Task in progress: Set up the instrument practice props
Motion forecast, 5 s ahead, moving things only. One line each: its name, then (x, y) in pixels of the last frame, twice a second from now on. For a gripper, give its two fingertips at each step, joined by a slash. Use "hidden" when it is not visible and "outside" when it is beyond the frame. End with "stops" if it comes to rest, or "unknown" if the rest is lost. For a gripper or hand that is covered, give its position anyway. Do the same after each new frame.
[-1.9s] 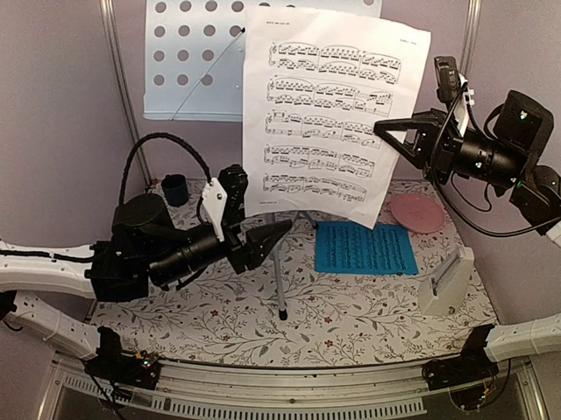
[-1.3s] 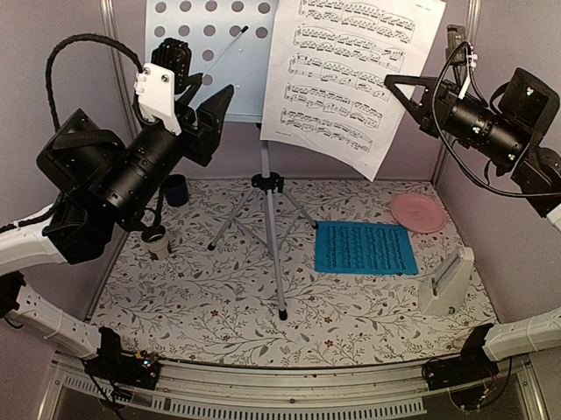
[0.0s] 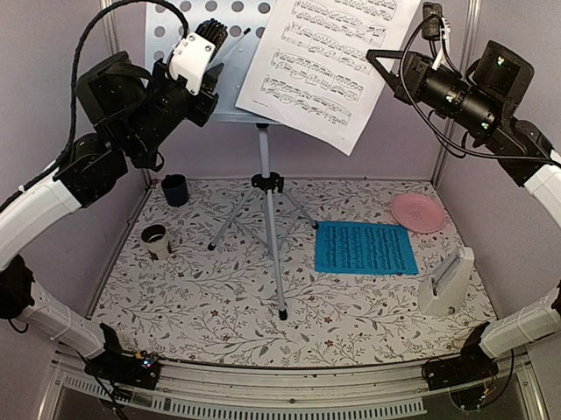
white sheet music: (326, 50) (320, 42) (302, 37) (278, 36) (256, 39) (241, 40) (232, 40) stops
robot's right gripper: (369, 54)/(369, 54) (364, 41)/(364, 41) (354, 30)/(354, 30) (326, 20)/(326, 20) (294, 30)/(295, 30) (286, 27)/(286, 27) (275, 27)/(275, 27) (267, 30)/(270, 25) (263, 40)/(272, 25) (264, 41)/(283, 21) (278, 31)/(302, 12)

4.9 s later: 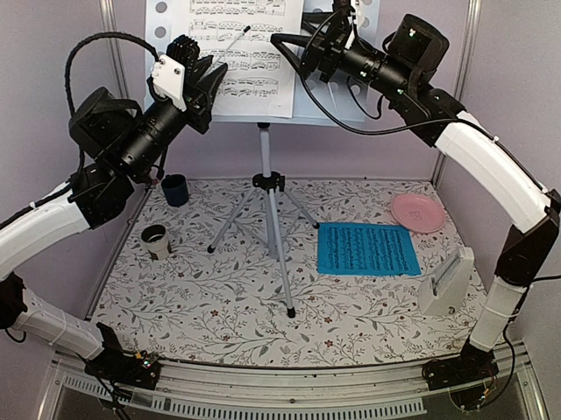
white sheet music: (234, 44) (234, 44) (235, 44) (237, 44) (236, 43) (237, 44) (238, 44) (242, 44) (245, 44) stops
robot's left gripper: (214, 60)/(227, 68) (213, 59)/(228, 69) (216, 63)/(228, 70) (219, 64)/(223, 66) (221, 64)/(222, 65) (221, 64)/(222, 64) stops
robot's right gripper: (272, 38)/(296, 18) (308, 15)/(324, 8) (302, 38)/(313, 37) (294, 47)/(307, 48) (290, 44)/(302, 45) (289, 44)/(302, 45) (285, 41)/(296, 43) (264, 59)/(284, 60) (275, 70)/(301, 74) (285, 64)/(311, 69) (277, 62)/(313, 70)

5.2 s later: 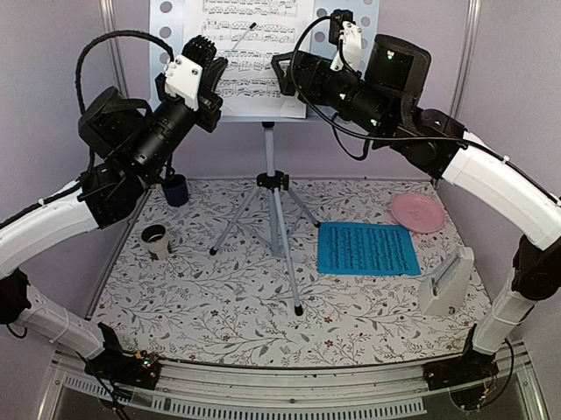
white sheet music: (247, 44) (235, 44) (227, 44) (223, 45) (223, 45) (223, 45) (223, 45) (223, 45) (222, 44) (220, 43) (213, 42)
light blue tripod music stand: (268, 129) (268, 129) (268, 129) (268, 129) (268, 129) (268, 129) (268, 129) (268, 129) (268, 129) (265, 128) (256, 123)
robot's left gripper: (225, 63)/(226, 63) (226, 63)/(226, 63) (226, 63)/(226, 63) (223, 61)/(230, 65) (209, 60)/(240, 81) (227, 97)/(259, 132) (261, 219)/(281, 244) (218, 204)/(234, 215) (238, 205)/(249, 218) (243, 204)/(246, 207) (236, 201)/(239, 204)
robot's right gripper: (273, 60)/(309, 68) (263, 60)/(296, 67) (254, 65)/(286, 70) (252, 66)/(283, 71) (250, 66)/(286, 70) (288, 75)/(320, 64) (332, 170)/(354, 155) (317, 245)/(334, 235) (302, 275)/(314, 267) (288, 270)/(300, 264) (275, 260)/(286, 255)

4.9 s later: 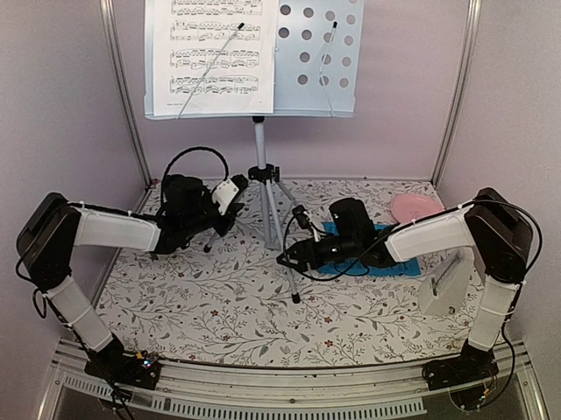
white sheet music: (215, 42) (206, 41) (199, 40) stops
light blue tripod music stand: (258, 124) (250, 122) (244, 122) stops
blue sheet music: (367, 249) (367, 249) (367, 249) (367, 249) (366, 249) (366, 249) (349, 266) (345, 273) (345, 273) (340, 272) (345, 277)
robot's left gripper: (237, 202)/(240, 205) (227, 198)/(230, 201) (218, 183)/(233, 197) (218, 202)/(235, 220) (266, 251)/(277, 276) (295, 273)/(300, 298) (299, 296)/(299, 320) (312, 305)/(309, 325) (328, 307)/(325, 323) (335, 301)/(333, 311) (326, 308)/(326, 308)
robot's right gripper: (277, 261)/(290, 257) (256, 264)/(267, 259) (256, 265)/(272, 259) (326, 237)/(342, 234) (328, 237)/(342, 236) (321, 253)/(333, 252) (316, 289)/(324, 287) (330, 266)/(338, 267) (336, 267)/(345, 269) (335, 267)/(342, 269) (341, 241)/(353, 245)

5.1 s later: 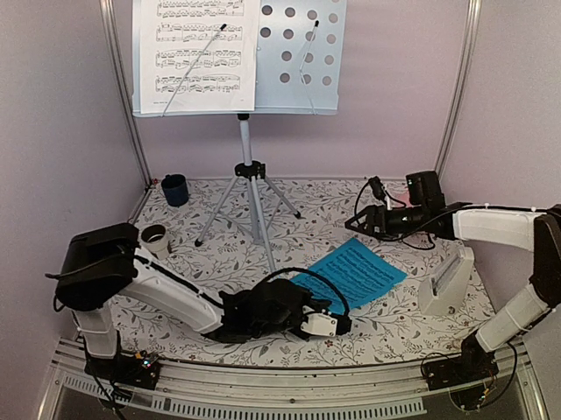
blue sheet music: (345, 277) (319, 291) (297, 306) (308, 302) (321, 251) (317, 204) (322, 182) (321, 203) (321, 247) (307, 250) (289, 253)
robot's left gripper: (328, 302)/(328, 302) (300, 265)/(300, 265) (280, 254)/(280, 254) (295, 234)/(295, 234) (294, 213)/(294, 213) (295, 223)/(296, 229) (289, 234)/(293, 258) (267, 207)/(290, 222) (267, 230)/(286, 217) (264, 256)/(277, 232) (259, 257)/(268, 239)
robot's right gripper: (345, 226)/(358, 229) (356, 195)/(362, 188) (344, 220)/(336, 199) (330, 237)/(331, 204) (328, 227)/(336, 215) (349, 207)/(349, 207) (370, 192)/(370, 191) (352, 201)/(352, 201) (330, 244)/(330, 243) (333, 248)/(333, 248) (331, 250)/(332, 250)

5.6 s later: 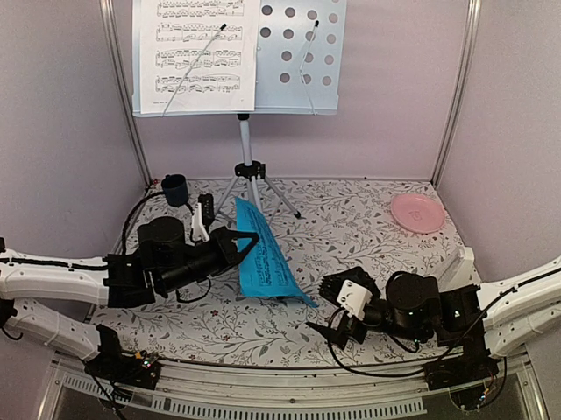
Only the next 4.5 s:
blue sheet music: (267, 257) (267, 270) (266, 242) (274, 217) (288, 202) (298, 223) (306, 247) (295, 213) (301, 209) (315, 221)
robot's left gripper: (257, 237)/(257, 237) (267, 252)/(267, 252) (269, 248)/(269, 248) (257, 200)/(257, 200) (270, 176)/(270, 176) (292, 204)/(292, 204) (287, 220)/(287, 220) (276, 192)/(276, 192) (288, 183)/(288, 183) (311, 209)/(311, 209)
robot's right gripper: (307, 324)/(327, 279) (314, 328)/(325, 276) (319, 319)/(328, 267) (349, 264)/(363, 256) (358, 227)/(345, 246) (355, 207)/(339, 232) (368, 183)/(355, 200) (373, 193)/(360, 219) (366, 215)/(358, 248) (366, 200)/(350, 233)

